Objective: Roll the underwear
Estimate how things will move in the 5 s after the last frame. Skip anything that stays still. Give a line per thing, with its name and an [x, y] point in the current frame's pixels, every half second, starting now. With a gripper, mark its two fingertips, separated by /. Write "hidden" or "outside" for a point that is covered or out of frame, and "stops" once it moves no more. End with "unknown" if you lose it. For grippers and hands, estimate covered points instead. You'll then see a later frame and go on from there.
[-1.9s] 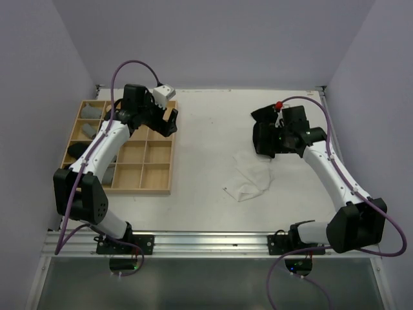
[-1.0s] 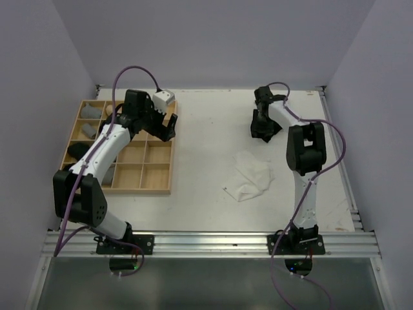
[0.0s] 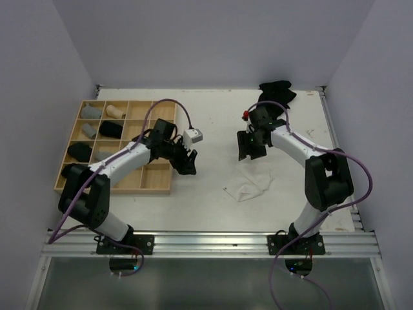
white underwear: [250, 176] [250, 176] [250, 176] [249, 176] [249, 176] [250, 176] [255, 182] [259, 187] [256, 188] [246, 182] [236, 177]
robot's left gripper: [190, 164]/[196, 172] [209, 184]/[215, 191] [222, 180]/[228, 188] [224, 179]/[231, 187] [224, 179]/[231, 186] [219, 175]/[226, 184] [231, 151]/[233, 163] [246, 154]/[243, 167] [256, 173]/[252, 183] [244, 165]/[244, 165] [215, 150]/[215, 150]
robot's right gripper: [240, 159]/[251, 158] [243, 163]/[251, 162] [244, 161]/[254, 160] [249, 175]/[249, 175] [251, 159]/[251, 159] [259, 166]/[259, 166] [268, 183]/[268, 183] [273, 187]/[273, 187] [275, 184]/[275, 184] [278, 171]/[278, 171] [268, 164]/[268, 164]

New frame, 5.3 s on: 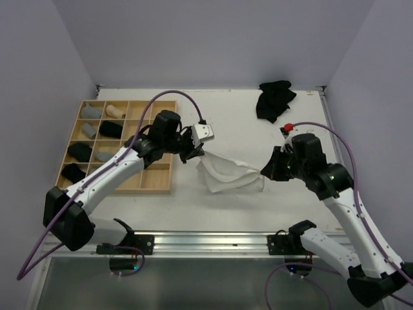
white underwear: [229, 173] [236, 163] [240, 158] [240, 158] [241, 159] [243, 166] [245, 178] [241, 179] stops
robot's left gripper: [204, 153]/[204, 153] [217, 122]/[223, 128] [205, 162]/[209, 169] [217, 160]/[220, 167] [221, 168]/[221, 169] [229, 176]/[229, 176] [225, 171]/[225, 171] [222, 168]/[222, 168] stops
robot's right gripper: [262, 171]/[262, 171] [277, 158]/[286, 163] [266, 163]/[270, 165] [260, 165]/[264, 167] [261, 166]/[265, 168] [263, 155]/[267, 157] [264, 158]/[265, 158] [246, 170]/[247, 170] [230, 172]/[233, 172] stops

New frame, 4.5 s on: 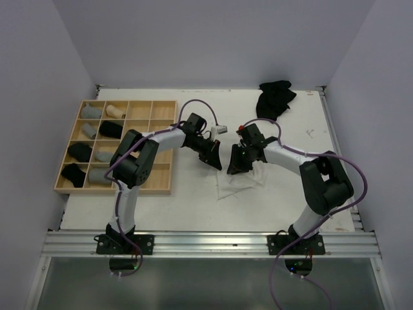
robot's left gripper: [221, 168]/[221, 168] [221, 168]/[221, 168] [221, 169]/[221, 169] [218, 170]/[220, 171] [211, 160]/[214, 162] [215, 161]/[218, 163] [216, 156]/[219, 160] stops
robot's right gripper: [228, 172]/[231, 173] [230, 171]/[234, 171] [231, 173]/[234, 173] [233, 175]/[233, 175] [243, 190]/[243, 190] [251, 207]/[256, 207] [256, 176]/[259, 177] [260, 165]/[265, 166] [254, 164]/[258, 165] [256, 164]/[256, 164] [258, 154]/[258, 154]

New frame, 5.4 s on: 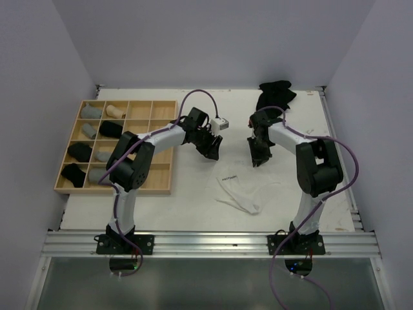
white underwear: [246, 185] [246, 185] [246, 185] [246, 185] [246, 185] [245, 183] [244, 181] [243, 180] [243, 180] [242, 178] [240, 176]
robot's left gripper: [213, 154]/[218, 158] [213, 154]/[218, 159] [213, 153]/[219, 159] [214, 151]/[222, 159] [212, 148]/[220, 157] [207, 145]/[215, 153] [206, 144]/[215, 152] [206, 145]/[213, 152] [219, 152]/[224, 157] [220, 155]/[220, 155] [212, 153]/[212, 153]
robot's right gripper: [254, 165]/[257, 165] [255, 165]/[255, 165] [256, 159]/[256, 159] [253, 165]/[257, 165] [256, 168]/[256, 168] [262, 164]/[262, 164] [262, 162]/[262, 162] [257, 162]/[257, 162] stops

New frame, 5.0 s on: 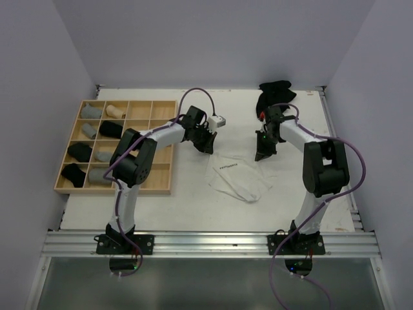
white underwear: [240, 176] [239, 175] [239, 175] [239, 175] [239, 174] [238, 173] [239, 164] [237, 148] [230, 154] [229, 163] [229, 163]
robot's left gripper: [212, 153]/[212, 153] [212, 153]/[212, 153] [212, 153]/[212, 153] [211, 153]/[211, 153] [207, 149]/[210, 152] [207, 147]/[210, 150] [212, 150]/[212, 150] [212, 126]/[212, 126] [198, 158]/[200, 169] [199, 144]/[204, 151] [197, 149]/[202, 153]
robot's right gripper: [256, 159]/[257, 159] [255, 156]/[255, 156] [256, 157]/[260, 157] [263, 156]/[263, 156] [264, 154]/[269, 154] [257, 150]/[260, 151] [257, 148]/[257, 148] [262, 110]/[262, 110] [259, 146]/[271, 146] [261, 162]/[267, 163] [259, 159]/[263, 160]

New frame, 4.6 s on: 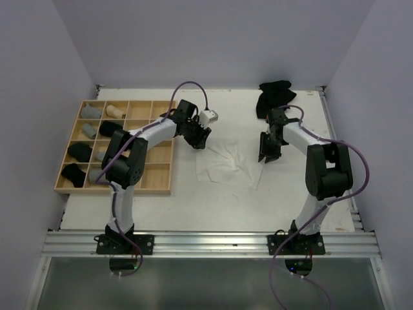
white underwear: [229, 163] [229, 163] [241, 161] [247, 160] [246, 160] [246, 162] [246, 165] [246, 169] [244, 172] [235, 171] [228, 170]
robot's left gripper: [199, 142]/[204, 147] [198, 151]/[200, 154] [199, 142]/[199, 142] [204, 156]/[207, 163] [222, 175]/[219, 183] [212, 186]/[212, 186] [195, 172]/[192, 178] [210, 186]/[206, 192] [207, 183]/[207, 183] [192, 176]/[188, 182] [192, 169]/[188, 176]
robot's right gripper: [260, 160]/[265, 161] [260, 159]/[260, 159] [274, 144]/[274, 144] [276, 158]/[281, 159] [273, 167]/[277, 168] [259, 176]/[259, 176] [254, 176]/[257, 177] [262, 183]/[267, 184] [263, 170]/[266, 169] [254, 189]/[256, 186] [245, 205]/[245, 201]

